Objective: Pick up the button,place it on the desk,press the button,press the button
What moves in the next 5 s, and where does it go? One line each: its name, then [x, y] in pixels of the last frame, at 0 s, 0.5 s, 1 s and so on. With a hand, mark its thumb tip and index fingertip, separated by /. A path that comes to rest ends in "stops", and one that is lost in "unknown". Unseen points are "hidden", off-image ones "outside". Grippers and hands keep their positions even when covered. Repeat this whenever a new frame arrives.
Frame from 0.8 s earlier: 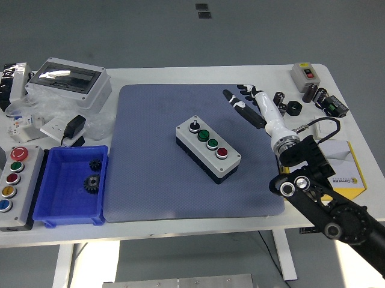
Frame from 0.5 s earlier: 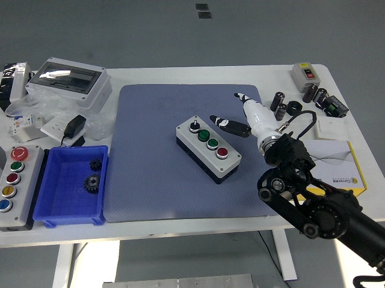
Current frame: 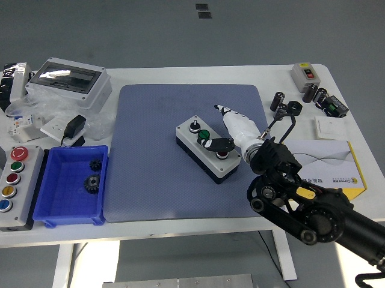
grey four-button control box: [208, 149] [208, 149] [208, 149] [208, 149] [210, 148] [212, 145] [204, 144] [192, 146] [177, 160] [183, 164] [182, 162]
black and white robot hand: [198, 141]/[215, 106] [193, 149]/[210, 115] [189, 155]/[206, 122] [190, 158]/[207, 122] [194, 159]/[207, 121] [197, 153]/[208, 117] [190, 151]/[199, 117] [179, 154]/[185, 120] [170, 173]/[164, 135] [177, 178]/[168, 142] [175, 176]/[166, 141]

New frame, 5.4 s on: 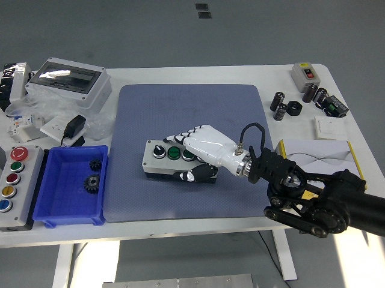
black and white robot hand: [174, 175]/[164, 140] [175, 174]/[166, 145] [180, 165]/[167, 144] [198, 156]/[183, 132] [221, 148]/[209, 118] [214, 143]/[207, 125] [207, 148]/[201, 139] [214, 158]/[203, 148] [209, 148]/[197, 139] [239, 90]/[234, 72] [314, 61]/[303, 52]

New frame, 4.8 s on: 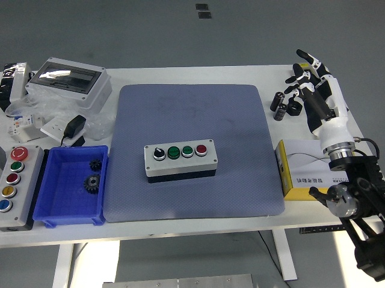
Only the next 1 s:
black and white robot hand: [295, 65]/[297, 52] [342, 55]/[311, 52] [336, 64]/[310, 61]

